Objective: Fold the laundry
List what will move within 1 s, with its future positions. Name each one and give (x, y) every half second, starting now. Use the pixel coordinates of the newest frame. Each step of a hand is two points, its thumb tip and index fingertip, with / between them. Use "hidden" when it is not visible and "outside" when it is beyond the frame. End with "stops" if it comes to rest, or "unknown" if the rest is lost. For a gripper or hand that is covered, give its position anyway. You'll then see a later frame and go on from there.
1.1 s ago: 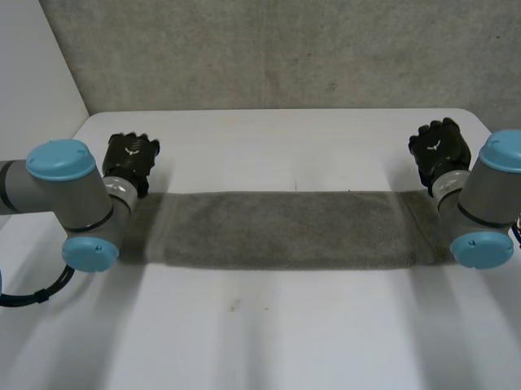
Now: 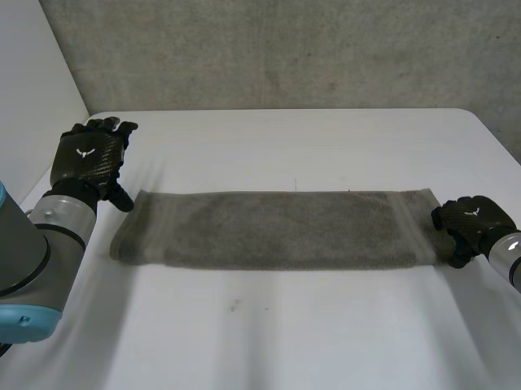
gray towel: (284, 230) (340, 238) (290, 237)
right robot hand: (453, 263)/(438, 226) outside (208, 253)/(188, 235)

